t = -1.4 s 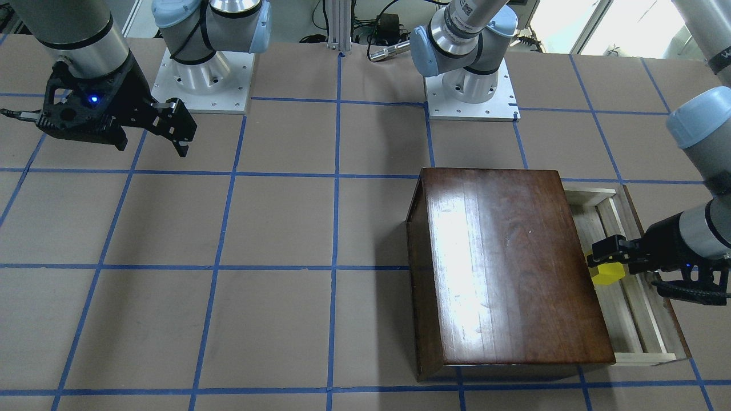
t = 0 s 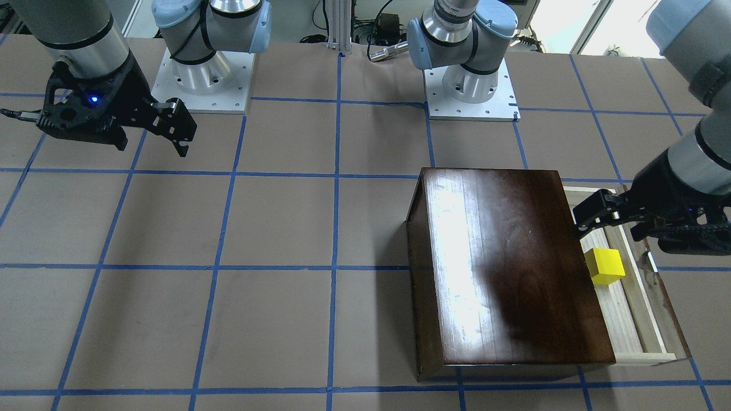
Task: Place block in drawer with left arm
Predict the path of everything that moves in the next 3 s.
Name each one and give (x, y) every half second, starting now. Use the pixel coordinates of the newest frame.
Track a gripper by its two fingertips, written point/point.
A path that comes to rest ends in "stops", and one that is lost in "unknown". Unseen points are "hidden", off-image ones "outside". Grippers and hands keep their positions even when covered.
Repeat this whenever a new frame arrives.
robot's left gripper: (630, 236)/(576, 234) (575, 213)/(520, 211) (533, 185)/(481, 185) (518, 172)/(467, 171) stops

